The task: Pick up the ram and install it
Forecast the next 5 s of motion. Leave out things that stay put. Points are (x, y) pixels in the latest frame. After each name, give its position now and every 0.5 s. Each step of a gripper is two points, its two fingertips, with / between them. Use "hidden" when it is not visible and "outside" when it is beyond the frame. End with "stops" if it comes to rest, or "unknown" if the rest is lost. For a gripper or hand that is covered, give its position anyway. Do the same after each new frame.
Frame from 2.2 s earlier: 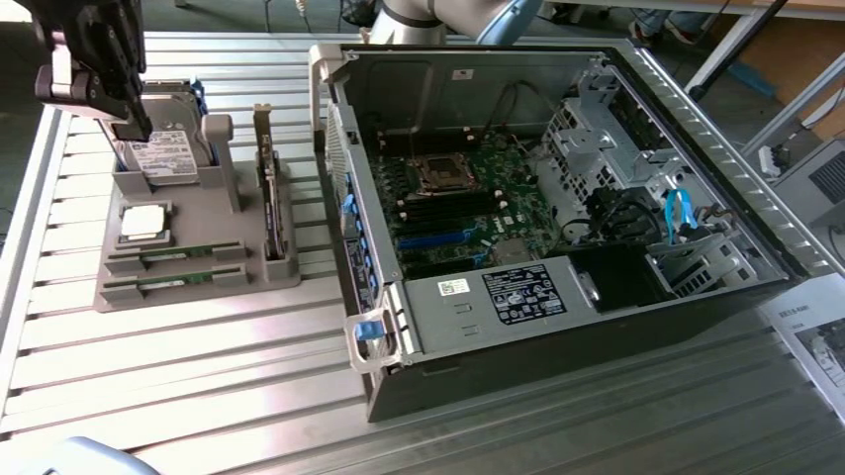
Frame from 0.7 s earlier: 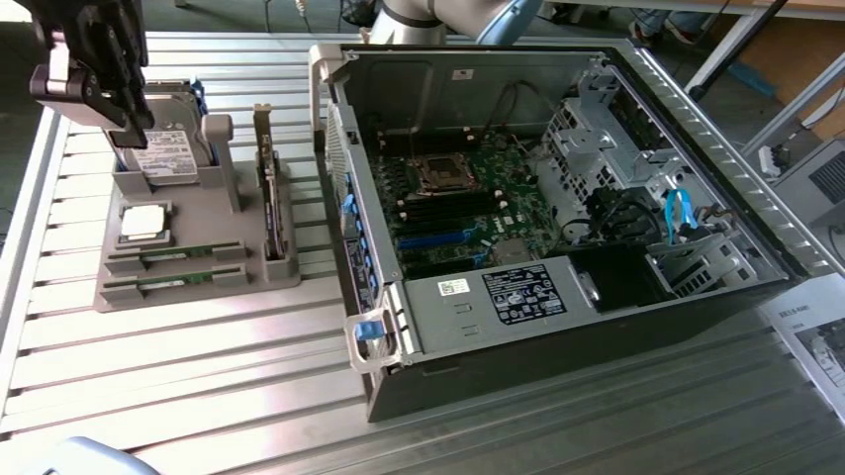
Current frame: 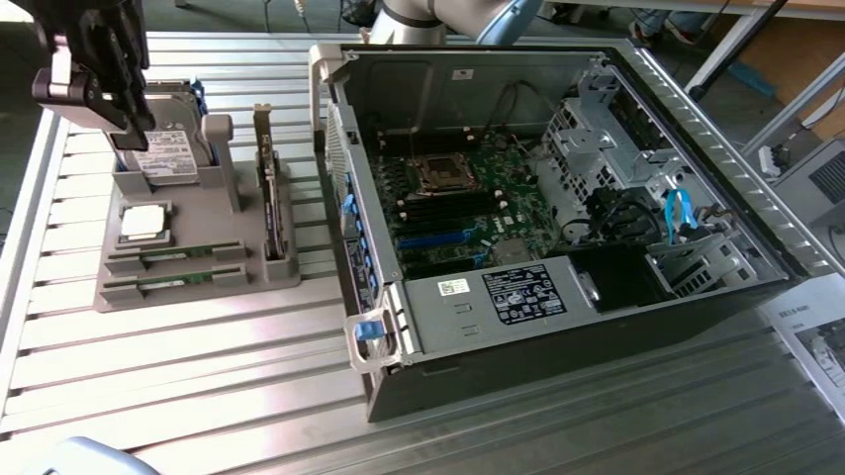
black robot gripper: (131, 149)/(140, 131) (133, 154)/(142, 135) (136, 160)/(145, 140) (141, 167)/(149, 147) (145, 174)/(152, 154) (148, 180)/(155, 161) (151, 186)/(157, 168) (154, 193)/(160, 174) (168, 219)/(172, 202) (171, 230)/(175, 213) (170, 236)/(174, 219)

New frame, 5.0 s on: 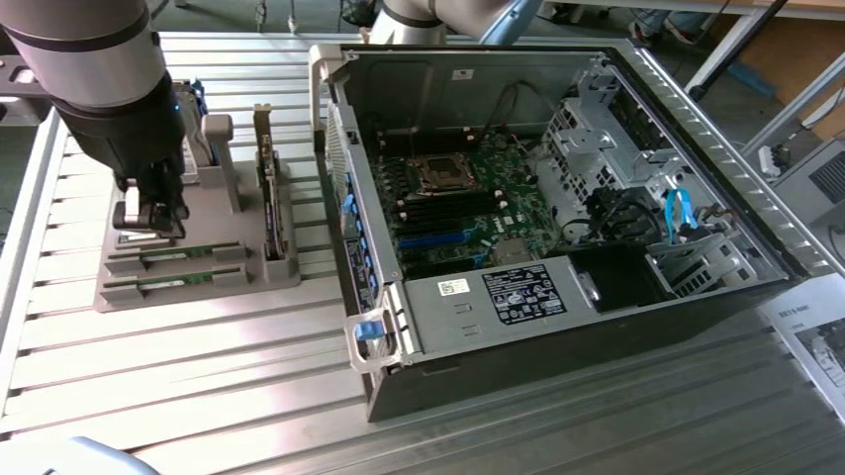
black robot gripper: (170, 236)/(174, 219) (170, 239)/(174, 222) (170, 242)/(174, 225) (169, 245)/(173, 228) (169, 247)/(173, 230) (169, 247)/(173, 230) (170, 247)/(174, 231) (171, 248)/(175, 233) stops

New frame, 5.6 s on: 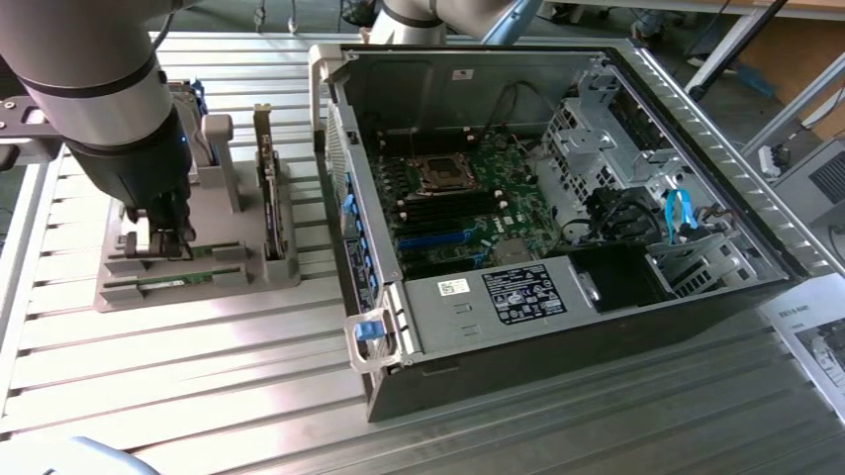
black robot gripper: (177, 256)/(181, 240) (180, 260)/(184, 244) (182, 262)/(185, 246) (184, 264)/(186, 248) (185, 267)/(188, 251) (185, 267)/(188, 251) (184, 269)/(187, 253) (184, 273)/(186, 257) stops

